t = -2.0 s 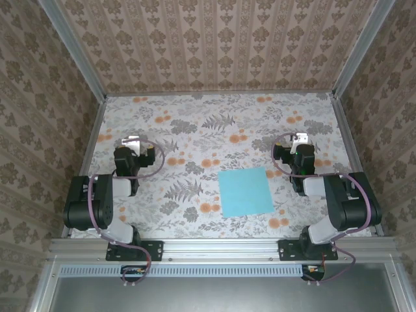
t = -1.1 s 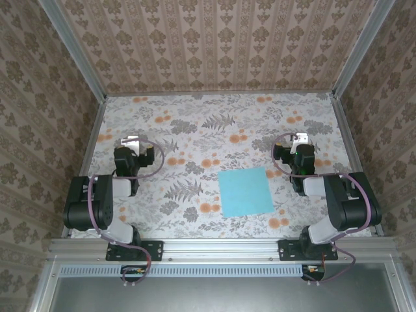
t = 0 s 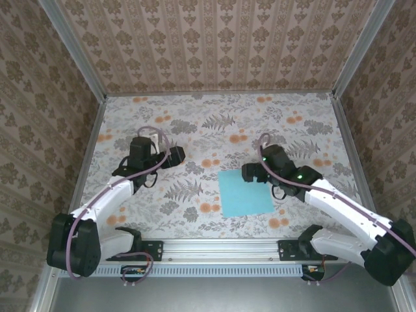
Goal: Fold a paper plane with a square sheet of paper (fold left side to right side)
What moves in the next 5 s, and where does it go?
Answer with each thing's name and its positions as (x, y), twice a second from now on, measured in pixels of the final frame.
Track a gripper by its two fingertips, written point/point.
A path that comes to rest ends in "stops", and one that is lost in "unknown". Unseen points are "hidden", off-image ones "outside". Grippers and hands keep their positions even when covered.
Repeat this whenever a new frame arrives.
light blue paper sheet: (246, 192) (246, 192) (246, 192) (243, 190) (230, 170) (228, 166) (228, 166) (228, 166) (229, 165) (226, 164) (227, 158)
robot's left gripper: (163, 156)/(181, 152) (164, 158)/(183, 154) (163, 159)/(182, 154) (163, 159)/(181, 154) (162, 157)/(181, 152) (179, 158)/(191, 154) (207, 168)/(214, 165) (208, 171)/(213, 169) (209, 171)/(213, 169) (209, 170)/(213, 169) (196, 157)/(203, 153)
robot's right gripper: (247, 169)/(270, 167) (233, 191)/(255, 184) (236, 193)/(252, 188) (233, 191)/(249, 187) (221, 170)/(237, 167) (220, 161)/(238, 159) (234, 152)/(255, 151) (233, 157)/(254, 157) (227, 159)/(248, 158) (225, 161)/(240, 161) (226, 161)/(232, 161)

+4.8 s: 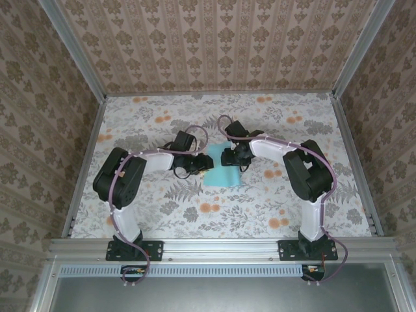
light blue paper sheet: (224, 164) (231, 149) (227, 134) (222, 127) (222, 130) (222, 143) (218, 162) (215, 171) stops
robot's left gripper: (208, 169)/(213, 167) (182, 148)/(192, 143) (190, 126)/(195, 126) (207, 118)/(209, 124) (210, 124)/(210, 124) (208, 135)/(208, 135) (206, 158)/(206, 158) (200, 165)/(200, 165) (199, 167)/(199, 167) (200, 164)/(204, 163) (207, 162)/(214, 158)
robot's right gripper: (225, 163)/(235, 163) (228, 151)/(232, 151) (224, 129)/(227, 129) (223, 127)/(223, 125) (227, 125)/(229, 123) (237, 134)/(249, 134) (240, 158)/(252, 161) (235, 170)/(236, 171) (230, 167)/(230, 167) stops

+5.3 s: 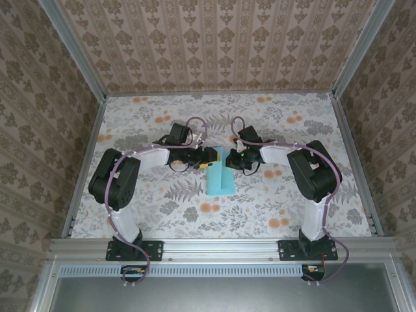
robot's left gripper: (212, 164)/(219, 160) (215, 162)/(218, 161) (216, 162)/(217, 161) (214, 162)/(218, 161) (208, 167)/(216, 164) (211, 171)/(218, 170) stops
robot's right gripper: (227, 166)/(227, 166) (229, 158)/(235, 161) (223, 160)/(228, 164) (226, 167)/(226, 167) (231, 169)/(231, 169) (231, 170)/(232, 171) (233, 165)/(240, 167) (246, 160)/(257, 163) stops

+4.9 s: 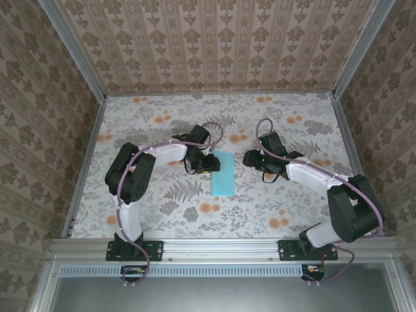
robot's left gripper: (211, 172)/(217, 171) (210, 172)/(217, 171) (210, 172)/(217, 171) (210, 172)/(217, 171) (210, 171)/(218, 171) (206, 157)/(213, 156) (220, 170)/(224, 169) (217, 175)/(220, 175) (214, 176)/(217, 175) (204, 175)/(207, 174) (216, 172)/(218, 172)
robot's right gripper: (247, 160)/(259, 164) (244, 160)/(255, 164) (230, 167)/(236, 169) (228, 170)/(231, 171) (229, 174)/(231, 174) stops

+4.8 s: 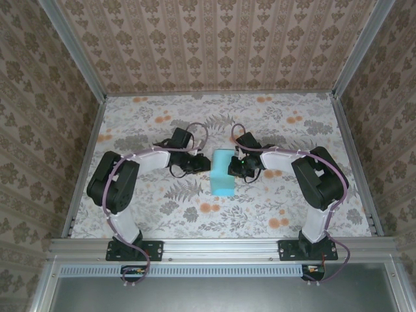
robot's left gripper: (208, 170)/(211, 169) (217, 176)/(220, 175) (217, 176)/(220, 176) (217, 177)/(220, 176) (217, 177)/(220, 176) (216, 180)/(219, 179) (213, 190)/(216, 190) (210, 199)/(215, 198) (212, 175)/(217, 175) (215, 179)/(220, 178) (216, 179)/(220, 178)
robot's right gripper: (230, 174)/(232, 175) (230, 174)/(232, 175) (229, 172)/(231, 173) (220, 157)/(221, 157) (220, 162)/(221, 162) (221, 162)/(222, 162) (221, 162)/(222, 162) (221, 162)/(222, 162) (221, 162)/(222, 162) (221, 162)/(222, 162) (227, 152)/(233, 154)

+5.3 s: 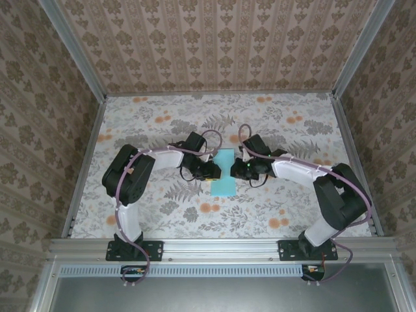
robot's left gripper: (216, 179)/(220, 179) (216, 179)/(220, 178) (219, 170)/(223, 169) (216, 168)/(219, 168) (216, 166)/(218, 165) (217, 159)/(219, 159) (216, 152)/(219, 152) (215, 148)/(217, 147) (203, 147)/(207, 146) (214, 163)/(218, 162) (214, 164)/(217, 163)
robot's right gripper: (232, 174)/(233, 174) (230, 187)/(232, 187) (231, 187)/(232, 187) (231, 187)/(232, 187) (232, 187)/(232, 187) (232, 187)/(232, 187) (232, 187)/(232, 187) (231, 187)/(232, 187) (229, 171)/(238, 173) (237, 172)/(247, 176) (233, 180)/(242, 184)

